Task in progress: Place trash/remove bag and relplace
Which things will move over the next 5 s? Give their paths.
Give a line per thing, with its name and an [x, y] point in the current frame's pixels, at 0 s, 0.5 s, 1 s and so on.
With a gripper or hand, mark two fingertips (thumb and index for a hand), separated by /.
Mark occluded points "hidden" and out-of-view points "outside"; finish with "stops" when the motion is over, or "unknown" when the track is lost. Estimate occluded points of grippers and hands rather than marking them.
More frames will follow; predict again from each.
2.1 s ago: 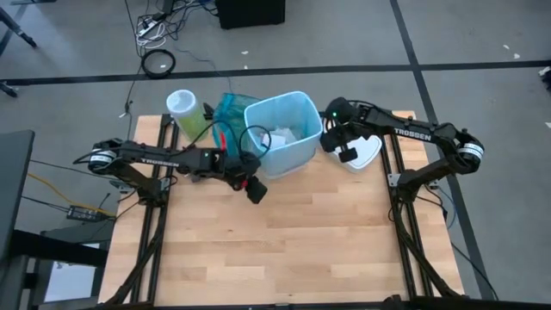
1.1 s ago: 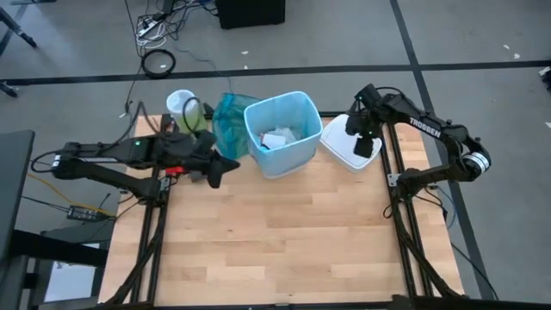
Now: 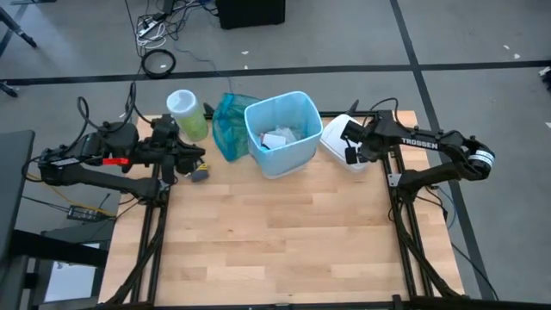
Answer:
white bin lid: [349, 142] [347, 141] [341, 146] [334, 154] [339, 150] [346, 134] [355, 98] [352, 65] [332, 62] [302, 95] [299, 94]
robot's left gripper: [207, 152]/[207, 154] [206, 148]/[207, 149] [206, 144]/[206, 145] [206, 144]/[206, 145] [206, 143]/[206, 145] [207, 143]/[207, 144] [207, 143]/[208, 144] [208, 143]/[208, 145] [210, 144]/[211, 146] [212, 146]/[213, 148] [224, 137]/[225, 138]
robot's right gripper: [371, 145]/[375, 152] [367, 150]/[370, 157] [362, 156]/[363, 158] [357, 161]/[358, 161] [364, 155]/[364, 156] [373, 132]/[374, 133] [388, 95]/[388, 96] [390, 61]/[390, 62] [366, 41]/[366, 42] [323, 66]/[323, 66] [324, 64]/[325, 65]

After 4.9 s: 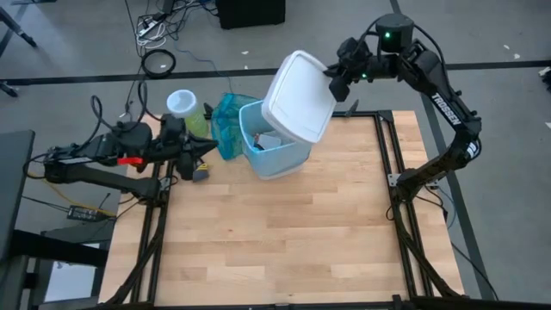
white bin lid: [300, 97] [295, 81] [297, 78] [300, 77] [309, 89] [333, 107] [364, 140] [347, 176] [316, 197] [305, 209] [301, 221]
robot's left gripper: [218, 144]/[219, 145] [242, 129]/[242, 130] [258, 119]/[258, 124] [265, 111]/[266, 118] [268, 99]/[267, 104] [229, 75]/[233, 81] [210, 67]/[215, 73] [211, 71]/[216, 77] [202, 68]/[208, 74] [213, 86]/[218, 92] [220, 102]/[225, 108]
robot's right gripper: [323, 65]/[324, 66] [326, 50]/[326, 51] [328, 48]/[328, 49] [330, 47]/[331, 48] [329, 49]/[330, 49] [349, 70]/[350, 70] [379, 104]/[380, 104] [349, 144]/[350, 144] [318, 170]/[319, 170] [321, 180]/[322, 180] [317, 195]/[318, 196]

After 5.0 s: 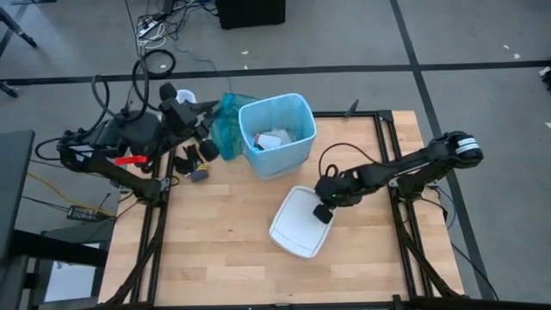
white bin lid: [301, 221] [290, 224] [296, 221] [296, 219] [292, 209] [283, 214] [277, 217] [273, 220] [273, 242] [273, 252] [273, 252]
robot's left gripper: [220, 102]/[225, 108] [232, 155]/[233, 162] [226, 210]/[223, 217] [238, 216]/[237, 223] [270, 223]/[270, 229] [286, 198]/[288, 203] [280, 210]/[282, 215] [275, 215]/[277, 219] [274, 237]/[275, 242] [249, 244]/[249, 248] [235, 286]/[235, 286]
robot's right gripper: [317, 195]/[318, 196] [302, 192]/[307, 195] [304, 186]/[309, 188] [302, 184]/[309, 187] [304, 175]/[310, 179] [295, 185]/[302, 189] [290, 187]/[297, 191] [283, 190]/[287, 195] [304, 226]/[305, 222] [316, 221]/[314, 212] [309, 212]/[308, 203]

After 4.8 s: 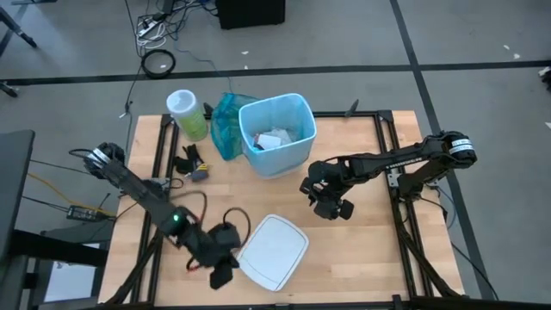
white bin lid: [273, 252] [273, 252] [280, 247] [287, 241] [293, 238] [301, 235] [301, 235] [301, 234] [302, 232] [306, 228] [310, 223]
robot's left gripper: [238, 265]/[238, 266] [234, 293]/[234, 293] [247, 268]/[247, 268] [250, 244]/[250, 244] [255, 233]/[256, 233] [266, 217]/[266, 217] [263, 217]/[263, 218] [253, 222]/[253, 223] [253, 224]/[253, 224] [249, 221]/[249, 221] [245, 217]/[245, 218]
robot's right gripper: [311, 215]/[309, 206] [307, 211]/[305, 202] [307, 210]/[305, 201] [311, 211]/[307, 202] [319, 216]/[314, 208] [322, 218]/[316, 211] [330, 221]/[323, 214] [335, 230]/[329, 224] [330, 222]/[329, 221] [334, 219]/[334, 218] [340, 227]/[339, 226]

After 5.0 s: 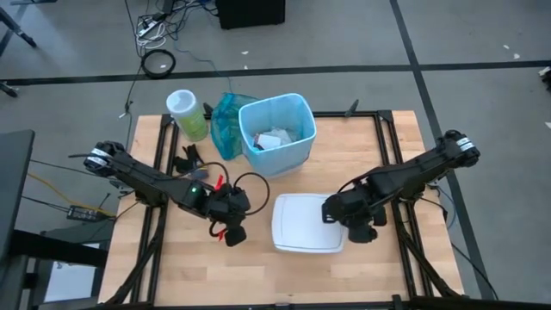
white bin lid: [310, 223] [314, 182] [303, 129] [295, 93] [286, 97] [290, 92] [292, 88] [295, 87] [305, 89] [304, 95] [303, 101]
light blue trash bin: [277, 136] [277, 134] [277, 136] [277, 136] [277, 136] [277, 136] [279, 135] [286, 131] [293, 130] stops
hand on the right: outside outside outside outside [404, 306]/[413, 299] [416, 300]/[422, 282] [425, 303]/[428, 289] [434, 304]/[439, 289] [446, 300]/[456, 282] [441, 303]/[452, 281] [436, 305]/[447, 281]
robot's left gripper: [244, 217]/[244, 218] [239, 211]/[239, 212] [238, 209]/[238, 209] [242, 196]/[243, 197] [247, 180]/[247, 181] [233, 163]/[233, 164] [240, 124]/[240, 125] [255, 113]/[255, 113] [255, 111]/[255, 111] [261, 115]/[261, 116] [242, 113]/[242, 113]
robot's right gripper: [341, 227]/[340, 226] [350, 186]/[350, 184] [339, 138]/[339, 137] [329, 106]/[329, 105] [317, 106]/[316, 105] [323, 96]/[323, 95] [326, 93]/[326, 92] [328, 93]/[328, 92] [340, 92]/[340, 91] [344, 98]/[343, 97] [340, 106]/[340, 105]

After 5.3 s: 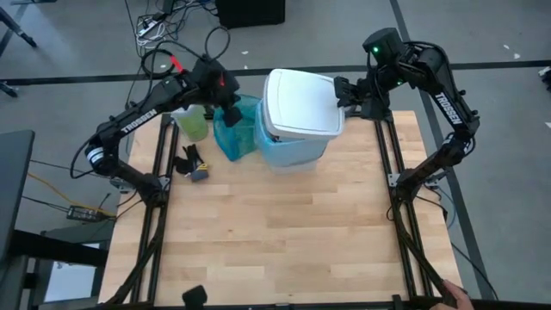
white bin lid: [303, 104] [308, 110] [308, 97] [303, 99] [302, 100] [310, 88] [320, 76] [339, 67] [349, 76] [357, 89] [348, 113]
light blue trash bin: [292, 133] [292, 133] [292, 133] [292, 133] [298, 138] [300, 143] [308, 150] [311, 152] [311, 152] [311, 152] [307, 154]
robot's left gripper: [240, 100]/[240, 100] [247, 77]/[247, 77] [267, 79]/[267, 79] [281, 89]/[281, 89] [289, 101]/[288, 101] [298, 115]/[297, 115] [303, 124]/[303, 124] [301, 126]/[301, 126] [296, 116]/[296, 117] [287, 102]/[287, 102] [275, 101]/[275, 101]
robot's right gripper: [338, 105]/[337, 104] [340, 108]/[339, 107] [342, 100]/[342, 99] [338, 102]/[337, 101] [338, 104]/[337, 103] [344, 96]/[343, 95] [353, 92]/[353, 91] [362, 91]/[362, 90] [372, 86]/[372, 85] [379, 100]/[379, 99] [369, 132]/[369, 131]

